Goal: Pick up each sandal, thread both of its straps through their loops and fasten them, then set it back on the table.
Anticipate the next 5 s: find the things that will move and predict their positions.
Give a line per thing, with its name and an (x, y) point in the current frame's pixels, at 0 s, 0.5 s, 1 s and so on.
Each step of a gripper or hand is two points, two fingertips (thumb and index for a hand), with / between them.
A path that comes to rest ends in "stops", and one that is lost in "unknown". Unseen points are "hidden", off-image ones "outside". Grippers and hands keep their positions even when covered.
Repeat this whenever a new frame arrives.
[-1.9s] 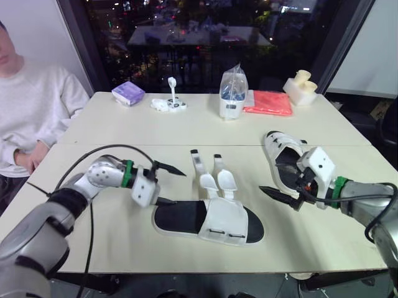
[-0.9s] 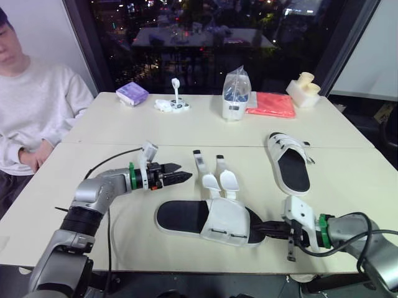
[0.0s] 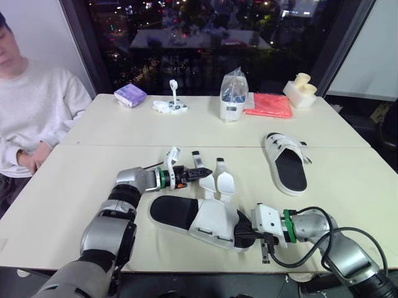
white sandal with black insole: (203, 218) (196, 215) (194, 214) (194, 214) (192, 214) (193, 214) (193, 214) (193, 214) (191, 213) (190, 216) (190, 218)
left gripper: (205, 173)/(213, 171) (203, 175)/(210, 173) (201, 178)/(207, 175) (198, 181)/(204, 177) (199, 182)/(205, 177) (198, 179)/(204, 173) (204, 166)/(211, 162) (201, 160)/(203, 158) (212, 165)/(215, 164) (202, 209)/(192, 225) (192, 236)/(179, 263)
right gripper: (236, 230)/(234, 233) (230, 220)/(229, 225) (228, 218)/(228, 223) (229, 219)/(228, 225) (221, 218)/(221, 223) (218, 218)/(218, 223) (218, 218)/(218, 223) (218, 218)/(218, 223) (216, 219)/(216, 223) stops

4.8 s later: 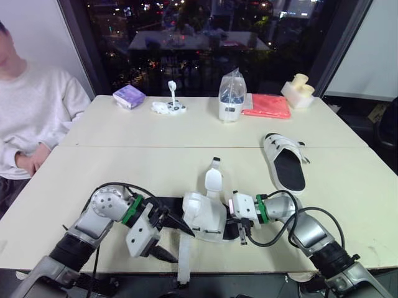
left gripper: (195, 236)/(178, 261) (186, 236)/(181, 265) (180, 233)/(185, 263) (189, 219)/(193, 238) (198, 205)/(201, 212) (205, 195)/(208, 194) (204, 202)/(207, 202) (203, 210)/(205, 210) (197, 221)/(201, 225) (182, 229)/(181, 247) (180, 237)/(178, 265)

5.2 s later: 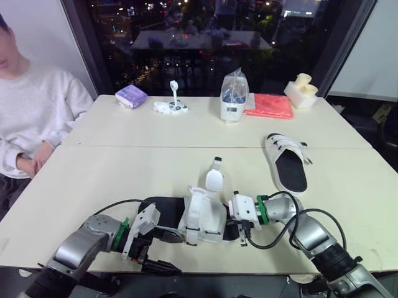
left gripper: (183, 240)/(182, 271) (188, 238)/(193, 269) (194, 263)/(195, 266) (172, 279)/(172, 282) (188, 237)/(188, 240) (204, 195)/(205, 198) (208, 186)/(210, 190) (210, 185)/(211, 191) (206, 177)/(211, 188) (201, 174)/(205, 190) (199, 169)/(204, 182)

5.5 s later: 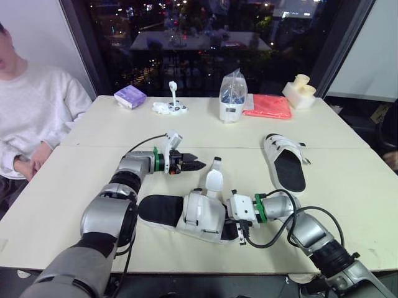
left gripper: (198, 158)/(206, 165) (215, 186)/(221, 185) (230, 172)/(236, 171) (229, 154)/(233, 153) (224, 161)/(226, 161) (221, 200)/(221, 201) (217, 223)/(199, 259) (189, 212)/(180, 250) (202, 236)/(202, 269) (215, 256)/(222, 282) (218, 262)/(222, 268)

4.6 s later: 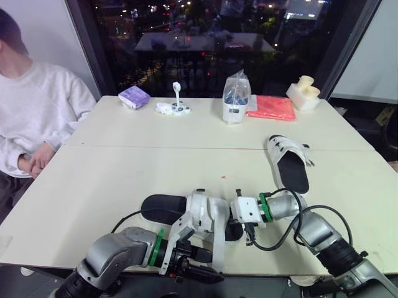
left gripper: (216, 258)/(225, 278) (218, 263)/(221, 265) (192, 235)/(193, 238) (194, 204)/(195, 207) (204, 209)/(206, 210) (214, 213)/(216, 214) (215, 215)/(218, 216) (215, 216)/(218, 217) (217, 216)/(219, 218) stops
hand on the left: (34, 161)/(35, 176) (35, 161)/(36, 176) (32, 163)/(33, 177) (32, 162)/(34, 176) (30, 164)/(31, 178) (27, 165)/(28, 180) (27, 166)/(27, 181) (27, 166)/(28, 181) (29, 166)/(29, 181) (32, 166)/(31, 181) (33, 166)/(32, 182)

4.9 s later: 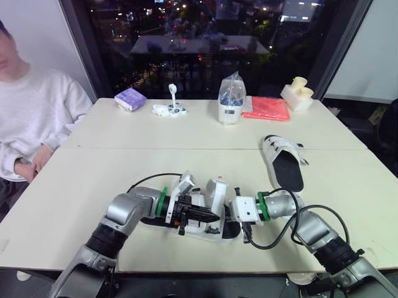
left gripper: (219, 217)/(221, 219) (215, 224)/(217, 227) (211, 227)/(215, 235) (208, 212)/(216, 235) (213, 208)/(218, 218) (216, 206)/(219, 207) (212, 212)/(214, 219) (208, 217)/(209, 232) (200, 226)/(198, 249) (195, 233)/(194, 262) (202, 235)/(205, 264)

